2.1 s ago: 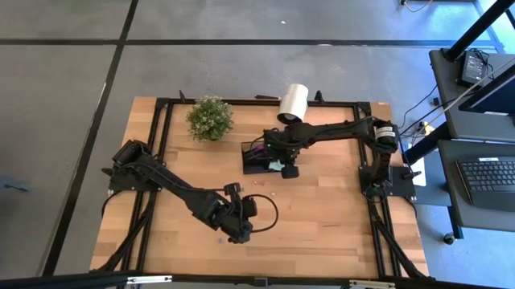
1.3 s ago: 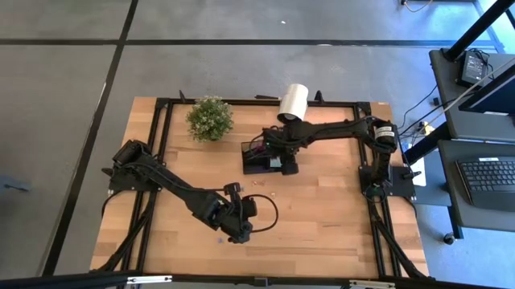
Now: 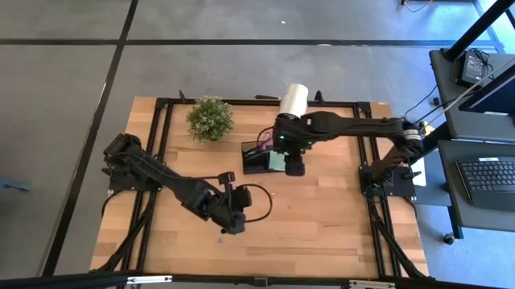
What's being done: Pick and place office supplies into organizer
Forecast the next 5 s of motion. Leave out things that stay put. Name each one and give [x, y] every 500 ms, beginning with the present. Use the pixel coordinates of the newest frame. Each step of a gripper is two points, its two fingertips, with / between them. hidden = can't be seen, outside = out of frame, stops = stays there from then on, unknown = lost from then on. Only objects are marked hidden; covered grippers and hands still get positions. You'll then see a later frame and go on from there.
robot's left gripper: [246, 199]/[246, 199] [247, 195]/[247, 195] [242, 182]/[242, 182] [238, 182]/[238, 182] [239, 181]/[239, 187] [244, 185]/[244, 192] [243, 187]/[244, 194] [243, 188]/[243, 195] [243, 190]/[243, 194] [243, 190]/[243, 192] [258, 180]/[258, 183]
robot's right gripper: [285, 161]/[285, 152] [289, 171]/[289, 163] [292, 176]/[293, 168] [296, 176]/[296, 168] [305, 172]/[305, 165] stops

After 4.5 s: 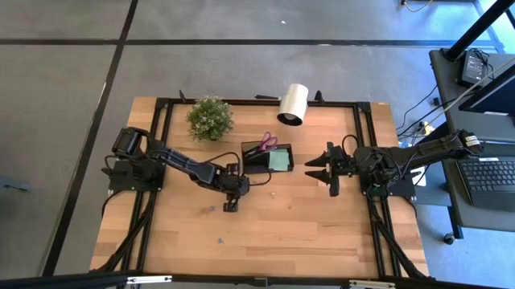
robot's left gripper: [243, 190]/[243, 192] [258, 180]/[258, 183] [258, 167]/[258, 170] [255, 162]/[255, 165] [255, 162]/[256, 167] [256, 175]/[257, 181] [245, 197]/[243, 203] [234, 198]/[234, 204] [238, 198]/[239, 203] [244, 196]/[247, 204] [242, 195]/[246, 201]

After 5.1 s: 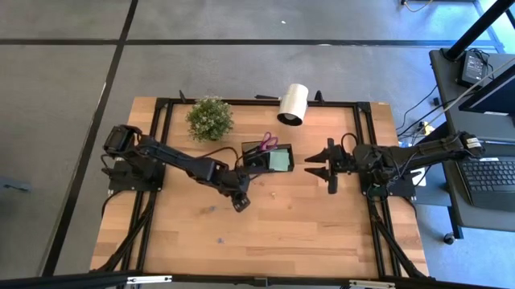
robot's left gripper: [240, 191]/[245, 198] [234, 189]/[240, 195] [235, 192]/[242, 198] [228, 190]/[234, 196] [235, 190]/[241, 197] [237, 191]/[243, 197] [239, 191]/[244, 196] [239, 192]/[245, 198] [238, 195]/[243, 201] [238, 197]/[241, 205] [238, 198]/[240, 206]

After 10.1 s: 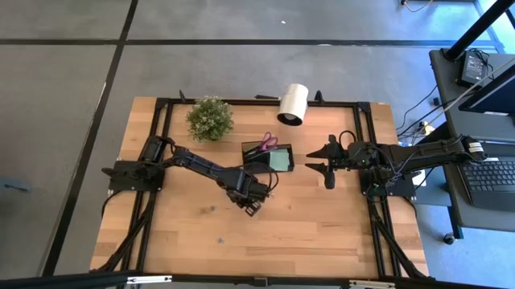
robot's left gripper: [240, 199]/[241, 201] [258, 177]/[259, 179] [257, 160]/[259, 162] [257, 161]/[259, 164] [258, 181]/[261, 184] [255, 179]/[260, 184] stops

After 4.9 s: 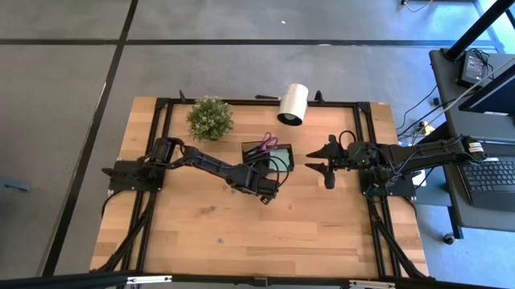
robot's left gripper: [254, 182]/[257, 184] [259, 179]/[261, 182] [260, 178]/[262, 180] [262, 171]/[264, 173] [261, 161]/[263, 164] [258, 161]/[260, 163] [257, 161]/[260, 164] [256, 168]/[261, 172] [256, 167]/[260, 172] [254, 162]/[258, 167] [262, 174]/[266, 180]

